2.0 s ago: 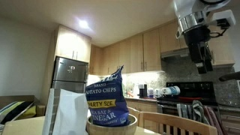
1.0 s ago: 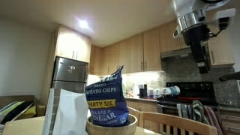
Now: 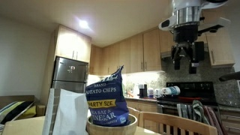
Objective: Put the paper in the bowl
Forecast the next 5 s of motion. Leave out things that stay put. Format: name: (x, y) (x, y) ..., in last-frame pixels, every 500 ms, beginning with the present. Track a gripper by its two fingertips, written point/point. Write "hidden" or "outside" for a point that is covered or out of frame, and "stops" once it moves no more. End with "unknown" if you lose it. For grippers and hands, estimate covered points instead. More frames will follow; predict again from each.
gripper: (177, 70)/(192, 74) (173, 75)/(196, 80) (177, 82)/(206, 87) (177, 81)/(206, 86) (173, 84)/(205, 90) (166, 102)/(198, 108) (157, 115)/(187, 121) (158, 124)/(192, 128) (158, 122)/(185, 125) (152, 130)/outside outside

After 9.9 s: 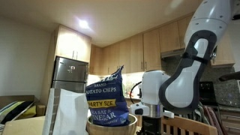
blue potato chip bag: (107, 100) (107, 100) (107, 100) (107, 100) (107, 100) (107, 100) (107, 100) (104, 101) (102, 102) stops

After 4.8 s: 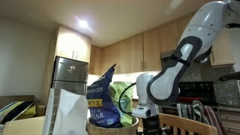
white paper towel: hidden hidden hidden hidden hidden hidden hidden hidden hidden (138, 128) (134, 117)
gripper: outside outside outside outside outside outside outside outside outside (134, 129)/(136, 130) (131, 114)/(133, 115)

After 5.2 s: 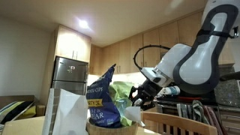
white paper towel: (134, 113) (126, 109) (129, 123) (129, 124) (130, 125) (130, 121) (128, 121) (127, 121) (126, 119) (125, 119) (128, 120)
gripper: (131, 108)/(133, 110) (122, 104)/(124, 105) (124, 121)/(126, 122) (124, 122)/(126, 123) (126, 122)/(128, 123) (125, 114)/(127, 116) (123, 116)/(125, 118) (118, 114)/(129, 121) (117, 111)/(132, 121) (116, 108)/(131, 118) (115, 89)/(126, 99)

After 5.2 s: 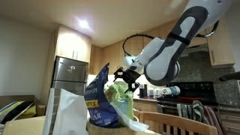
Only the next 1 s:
gripper: (114, 82)/(125, 92) (111, 66)/(120, 77) (117, 55)/(126, 67)

